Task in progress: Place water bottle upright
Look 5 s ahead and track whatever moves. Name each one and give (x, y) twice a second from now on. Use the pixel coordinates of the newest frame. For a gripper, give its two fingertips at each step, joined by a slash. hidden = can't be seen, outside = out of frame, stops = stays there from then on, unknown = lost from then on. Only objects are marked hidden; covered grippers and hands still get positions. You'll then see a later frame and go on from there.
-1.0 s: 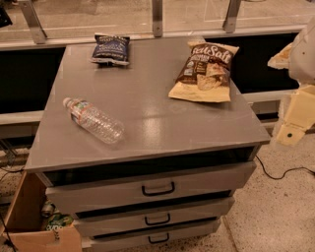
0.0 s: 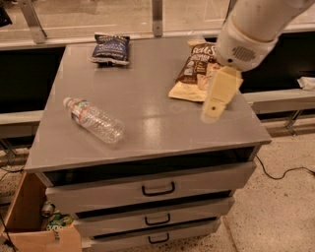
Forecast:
clear plastic water bottle: (95, 121) (95, 121) (95, 121) (95, 121) (95, 121) (96, 120) (98, 117) (102, 108) (111, 86) (113, 67) (115, 50)
robot gripper: (208, 120)/(217, 53) (165, 112)/(183, 53) (123, 104)/(149, 53) (99, 110)/(135, 64) (75, 116)/(121, 76) (63, 121)/(111, 87) (73, 124)/(107, 99) (84, 117)/(105, 100) (95, 92)/(108, 79) (95, 72)/(108, 57) (96, 51)/(107, 38)

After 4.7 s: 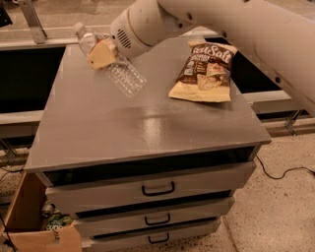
clear plastic water bottle: (110, 61) (117, 45) (114, 45) (107, 53) (99, 62) (96, 73) (96, 81) (97, 86) (97, 89) stops
robot gripper: (92, 65)/(105, 50) (98, 44)/(108, 32) (96, 45)/(105, 33) (90, 56)/(99, 43) (84, 68)/(94, 53) (82, 78)/(92, 63) (81, 86)/(92, 71) (82, 90)/(92, 75) (81, 95)/(93, 78) (83, 105)/(98, 78) (91, 120)/(120, 73)

